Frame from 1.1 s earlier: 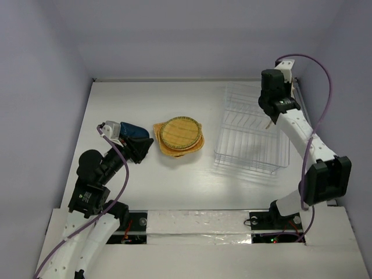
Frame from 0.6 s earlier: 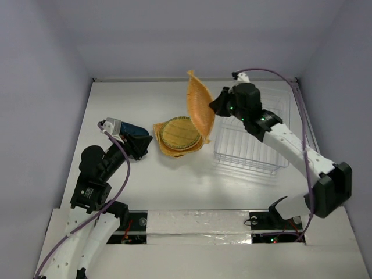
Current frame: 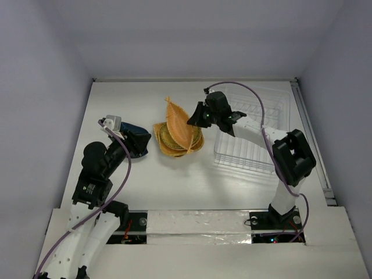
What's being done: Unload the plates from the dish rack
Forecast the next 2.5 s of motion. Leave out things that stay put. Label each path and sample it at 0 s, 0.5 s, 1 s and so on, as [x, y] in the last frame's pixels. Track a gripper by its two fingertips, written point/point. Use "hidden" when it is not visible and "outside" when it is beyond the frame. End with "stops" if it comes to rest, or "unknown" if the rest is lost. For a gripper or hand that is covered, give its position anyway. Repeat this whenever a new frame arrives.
left gripper: [151, 135]/[137, 134] [152, 134]/[137, 133] [152, 134]/[137, 133] [157, 132]/[142, 130] [155, 121]/[137, 118] [150, 121]/[131, 116]
right gripper: [187, 123]/[189, 124] [186, 123]/[190, 126] [188, 116]/[196, 122] [211, 115]/[215, 112] [226, 129]/[232, 122] [265, 129]/[273, 123]

